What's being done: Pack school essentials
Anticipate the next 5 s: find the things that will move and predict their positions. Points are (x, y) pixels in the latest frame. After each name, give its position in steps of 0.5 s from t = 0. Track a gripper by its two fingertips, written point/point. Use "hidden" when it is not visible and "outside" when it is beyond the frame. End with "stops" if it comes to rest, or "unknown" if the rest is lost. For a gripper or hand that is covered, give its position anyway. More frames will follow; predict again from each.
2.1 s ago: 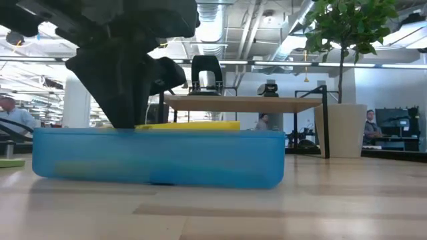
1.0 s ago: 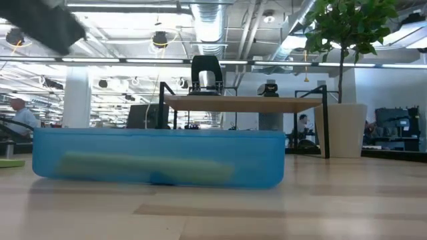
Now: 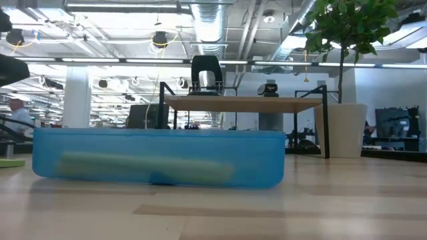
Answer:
green sticky note pad: (7, 163) (7, 163) (11, 162) (15, 161) (15, 161) (15, 161) (15, 161) (15, 161) (13, 154) (37, 140) (78, 121)
robot's left gripper: outside outside outside outside outside (1, 124)/outside (12, 141)/outside (6, 163)/outside outside outside (56, 48)/(50, 47)

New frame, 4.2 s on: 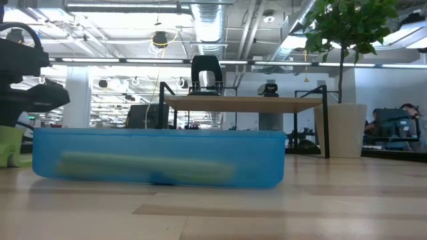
green sticky note pad: (12, 151) (53, 132) (94, 114) (126, 106) (122, 135) stops
robot's left gripper: outside outside (89, 44)/(84, 43) (129, 108)/(107, 109) (119, 86)/(75, 81) outside outside outside outside outside outside

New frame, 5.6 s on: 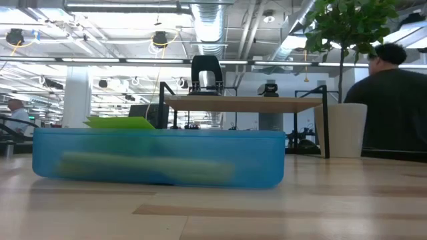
translucent blue pencil case: (159, 158) (159, 158) (162, 157) (165, 155) stops
yellow highlighter: (147, 164) (147, 164) (155, 163) (163, 162) (169, 161) stops
green sticky note pad: (122, 135) (122, 135) (128, 136) (133, 137) (137, 138) stops
yellow and green crayon box: hidden (1, 176) (2, 172) (3, 168) (4, 165) stops
robot's right gripper: outside outside outside/(9, 125) (73, 164)/(89, 167) (100, 92)/(112, 104) outside outside outside outside outside outside

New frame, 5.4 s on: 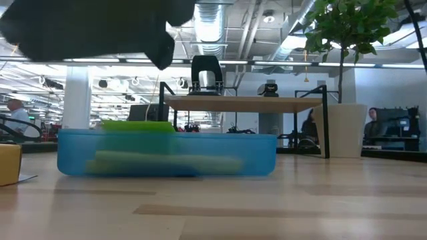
yellow and green crayon box: (5, 165) (7, 166) (8, 167) (14, 170) (19, 171) (17, 170) (14, 154) (11, 119) (22, 75) (41, 65) (82, 79)
robot's left gripper: outside outside outside outside outside outside outside outside outside (74, 64)/(32, 47) (126, 65)/(111, 57)
robot's right gripper: (2, 10)/(31, 39) outside/(14, 140) outside/(20, 146) outside/(16, 141) (37, 173)/(61, 173) outside/(29, 150) outside/(16, 141) outside outside/(32, 27) (90, 88)/(102, 98) (104, 83)/(115, 91)

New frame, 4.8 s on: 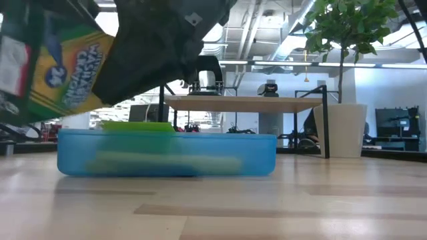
translucent blue pencil case: (167, 154) (174, 153) (175, 153) (175, 153) (175, 153) (175, 153) (175, 153) (175, 153) (175, 153) (174, 153) (171, 154)
yellow highlighter: (169, 161) (176, 161) (178, 161) (187, 164) (187, 164) (187, 164) (187, 164) (187, 164) (187, 164) (185, 164) (178, 166)
green sticky note pad: (137, 138) (145, 139) (146, 140) (150, 142) (150, 142) (150, 142) (150, 142) (150, 142) (150, 142) (148, 142) (140, 143)
yellow and green crayon box: (52, 70) (123, 87) (176, 96) (215, 147) (215, 147) (215, 147) (215, 147) (215, 147) (215, 147) (213, 147) (209, 147)
robot's left gripper: (115, 48)/(93, 34) (153, 65)/(143, 58) (181, 68)/(178, 63) (154, 103)/(150, 101) (112, 32)/(101, 17) outside (95, 22)/(76, 1) (104, 114)/(104, 109) (107, 146)/(111, 143) (115, 155)/(121, 154) (123, 151)/(128, 150)
robot's right gripper: (93, 80)/(105, 89) (141, 62)/(148, 69) (178, 60)/(184, 66) (182, 63)/(188, 68) (176, 41)/(180, 49) outside/(196, 9) (234, 14)/(232, 25) (250, 102)/(255, 105) (254, 138)/(260, 140) (240, 153)/(246, 154) (239, 137)/(245, 138)

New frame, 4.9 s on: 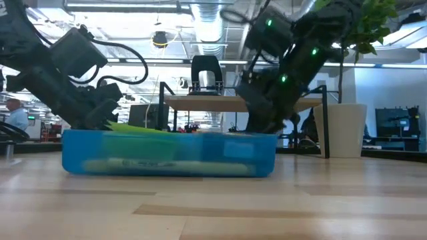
translucent blue pencil case: (169, 154) (175, 152) (176, 149) (182, 138) (178, 126) (162, 118) (147, 111) (147, 125) (146, 145) (164, 147) (168, 147)
yellow highlighter: (177, 166) (181, 168) (181, 170) (185, 172) (189, 173) (188, 174) (187, 175) (187, 175) (183, 176) (195, 173) (199, 173)
green sticky note pad: (140, 143) (142, 143) (140, 143) (146, 144) (156, 144) (158, 143) (160, 142) (160, 142) (156, 144) (171, 143) (175, 143)
yellow and green crayon box: (208, 147) (213, 147) (217, 147) (227, 147) (234, 148) (232, 148) (230, 149) (230, 149) (227, 149) (237, 148) (240, 148)
robot's left gripper: (122, 152)/(128, 151) (127, 141)/(133, 139) (131, 129)/(134, 126) (134, 106)/(134, 101) (131, 87)/(125, 79) (129, 62)/(116, 48) (124, 39)/(96, 17) (126, 50)/(68, 13) (101, 111)/(42, 94) (106, 24)/outside outside
robot's right gripper: (238, 140)/(244, 142) (243, 131)/(249, 132) (247, 133)/(253, 133) (253, 114)/(258, 115) (233, 71)/(237, 76) (232, 47)/(235, 55) (222, 0)/(224, 12) (202, 8)/(204, 24) (189, 108)/(193, 118) (199, 1)/(198, 19) outside

